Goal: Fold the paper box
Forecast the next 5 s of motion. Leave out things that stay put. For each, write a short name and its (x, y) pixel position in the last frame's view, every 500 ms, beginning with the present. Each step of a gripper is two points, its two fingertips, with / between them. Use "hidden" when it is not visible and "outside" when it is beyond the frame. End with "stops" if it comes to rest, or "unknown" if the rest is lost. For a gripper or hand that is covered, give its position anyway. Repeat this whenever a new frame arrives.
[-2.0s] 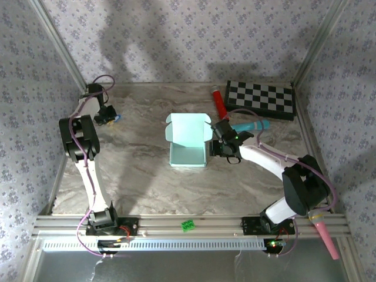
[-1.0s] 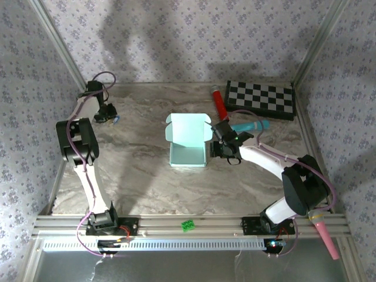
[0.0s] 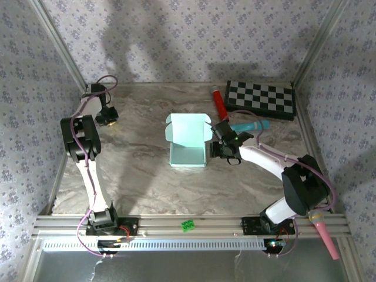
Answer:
small blue toy: hidden hidden (121, 130) (128, 130) (135, 125) hidden (183, 146) (189, 148) stops
robot's left gripper: (111, 123)/(112, 123) (113, 122)/(113, 122) (117, 126)/(117, 126) (124, 124)/(124, 124) (130, 120)/(130, 120) (152, 127)/(152, 127) (180, 139)/(180, 139) (188, 144)/(188, 144) (185, 143)/(193, 145) (165, 132)/(173, 133) (156, 126)/(165, 127)
robot's right gripper: (214, 151)/(227, 152) (214, 152)/(227, 152) (215, 153)/(228, 153) (215, 153)/(228, 154) (216, 155)/(229, 156) (218, 156)/(231, 157) (220, 158)/(233, 159) (222, 157)/(236, 159) (222, 157)/(236, 158) (218, 142)/(231, 142) (212, 127)/(222, 125)

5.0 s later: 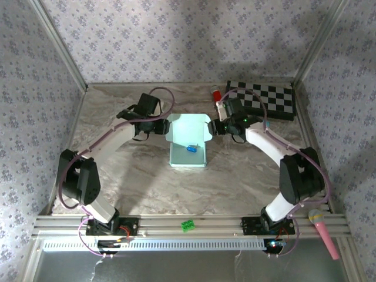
mint green paper box: (189, 139) (189, 139) (188, 139) (187, 138) (187, 136) (186, 130) (184, 128) (181, 129) (180, 128) stops
small blue toy: (192, 149) (192, 149) (191, 148) (191, 147) (192, 145) (190, 136) (185, 132) (177, 135) (175, 134) stops
robot's left gripper: (156, 126)/(165, 127) (159, 128)/(167, 129) (163, 128)/(168, 129) (165, 127)/(168, 127) (167, 125)/(167, 125) (167, 122)/(167, 122) (164, 121)/(164, 121) (162, 122)/(162, 122) stops
robot's right gripper: (212, 127)/(222, 125) (207, 126)/(216, 123) (205, 127)/(211, 125) (207, 129)/(210, 127) (206, 126)/(208, 125) (205, 121)/(205, 121) (200, 118)/(201, 118) (198, 120)/(200, 120) (195, 118)/(198, 117) (193, 120)/(196, 119) (192, 120)/(194, 120)

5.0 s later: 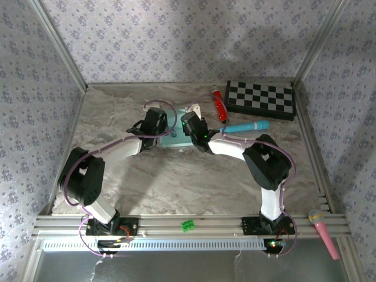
mint green paper box: (177, 128) (175, 131) (174, 132) (173, 134) (173, 135) stops
robot's left gripper: (160, 124)/(160, 124) (159, 127)/(159, 127) (159, 128)/(159, 128) (157, 132)/(157, 132) (156, 136)/(156, 136) (155, 139)/(155, 139) (155, 139)/(155, 139) (155, 141)/(155, 141) (155, 142)/(155, 142) (155, 142)/(155, 142) (150, 145)/(154, 145)
robot's right gripper: (192, 120)/(194, 120) (191, 123)/(193, 123) (190, 123)/(192, 123) (188, 126)/(189, 126) (187, 134)/(189, 134) (184, 139)/(189, 138) (183, 143)/(196, 140) (190, 148)/(204, 144) (208, 138)/(222, 136) (187, 110)/(199, 108) (180, 128)/(191, 125)

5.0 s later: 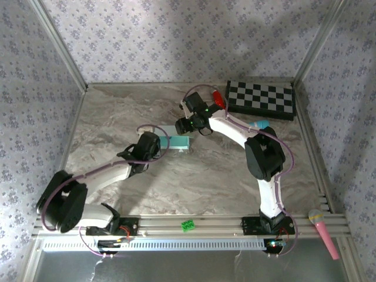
mint green paper box: (173, 137) (173, 137) (173, 137) (173, 138) (175, 140) (176, 142) (177, 144) (178, 146) (177, 148) (177, 150) (179, 154)
robot's left gripper: (150, 145)/(155, 145) (137, 141)/(149, 140) (140, 124)/(152, 120) (148, 137)/(159, 134) (153, 142)/(159, 140) (157, 150)/(161, 148) (160, 153)/(165, 151) (156, 150)/(166, 147) (155, 130)/(167, 130) (163, 141)/(173, 141) (164, 149)/(172, 147)
robot's right gripper: (180, 128)/(191, 125) (181, 129)/(192, 126) (181, 130)/(192, 127) (183, 135)/(193, 132) (184, 136)/(192, 134) (179, 135)/(186, 132) (180, 136)/(186, 132) (188, 131)/(198, 128) (203, 137)/(214, 137) (197, 147)/(207, 150) (188, 147)/(197, 151)

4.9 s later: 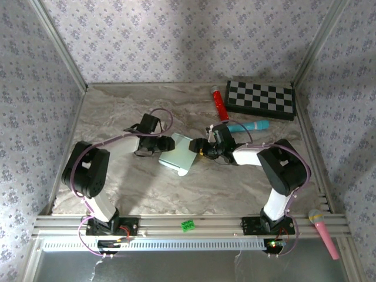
mint green paper box: (179, 154) (179, 153) (179, 152) (179, 148) (180, 146) (185, 143) (189, 142) (192, 142) (193, 142) (192, 140) (190, 139)
robot's left gripper: (165, 148)/(172, 147) (165, 149)/(171, 147) (166, 148)/(172, 146) (168, 146)/(175, 144) (170, 144)/(177, 142) (171, 141)/(178, 138) (173, 143)/(179, 140) (175, 137)/(181, 134) (178, 136)/(184, 133) (182, 135)/(188, 133) (182, 134)/(188, 132)
robot's right gripper: (189, 147)/(198, 151) (187, 149)/(194, 152) (184, 150)/(190, 153) (185, 146)/(191, 148) (185, 144)/(192, 145) (177, 136)/(184, 137) (171, 132)/(179, 132) (179, 126)/(185, 126) (200, 127)/(207, 128) (199, 142)/(205, 142) (196, 143)/(202, 144)

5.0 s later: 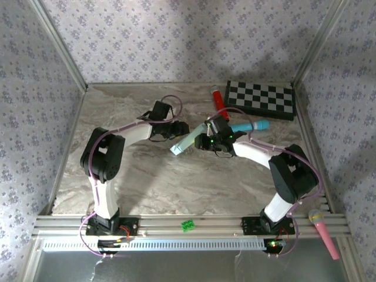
mint green paper box: (190, 139) (187, 136) (188, 137) (188, 137) (188, 137) (188, 137) (187, 138) (186, 141) (186, 145) (188, 147) (189, 149)
robot's left gripper: (182, 135)/(188, 132) (176, 134)/(182, 131) (176, 134)/(182, 131) (177, 130)/(183, 128) (168, 121)/(184, 121) (179, 124)/(196, 133) (184, 131)/(191, 137) (185, 133)/(190, 139) (186, 142)/(186, 150) (188, 144)/(187, 155) (191, 134)/(190, 153)
robot's right gripper: (196, 143)/(202, 144) (192, 134)/(198, 135) (192, 134)/(199, 135) (194, 136)/(201, 137) (208, 134)/(216, 135) (223, 136)/(232, 138) (224, 137)/(233, 138) (225, 137)/(234, 138) (226, 138)/(235, 140) (226, 139)/(235, 141) (222, 141)/(231, 142)

